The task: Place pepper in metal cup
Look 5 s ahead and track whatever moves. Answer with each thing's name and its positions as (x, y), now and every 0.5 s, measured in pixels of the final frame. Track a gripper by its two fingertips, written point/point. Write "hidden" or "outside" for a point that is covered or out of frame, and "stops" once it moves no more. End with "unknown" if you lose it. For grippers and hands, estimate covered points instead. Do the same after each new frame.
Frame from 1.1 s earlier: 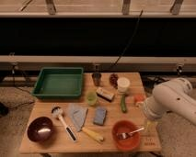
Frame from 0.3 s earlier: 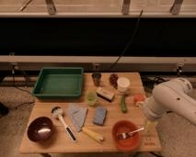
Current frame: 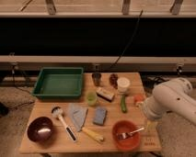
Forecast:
orange-red peach: (139, 100) (139, 100) (139, 100) (139, 100) (139, 100) (139, 100) (139, 100) (139, 100) (139, 100) (141, 101) (147, 105)
robot's right gripper: (145, 133)/(136, 108) (145, 133)/(136, 108) (145, 133)/(136, 108) (145, 133)/(136, 108) (139, 117)/(127, 97) (135, 109)/(120, 93) (131, 109)/(116, 95) (131, 109)/(115, 98) (132, 111)/(117, 100) (129, 110)/(119, 104) (124, 106)/(123, 105)

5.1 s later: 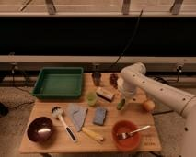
green pepper: (122, 102) (115, 96) (108, 90) (104, 85) (103, 79) (102, 77) (103, 72) (98, 71) (96, 73) (96, 75) (97, 77)
orange-red peach: (148, 106) (157, 115) (165, 125) hidden hidden hidden hidden hidden hidden hidden hidden
robot's right gripper: (124, 105)/(123, 104) (121, 101)/(119, 100) (111, 95)/(110, 94) (105, 85)/(104, 84) (105, 81)/(104, 80) (104, 81)/(103, 80) (104, 74)/(103, 73) (100, 72)/(99, 71) (99, 75)/(92, 70) (102, 80)/(88, 70) (104, 80)/(90, 69)

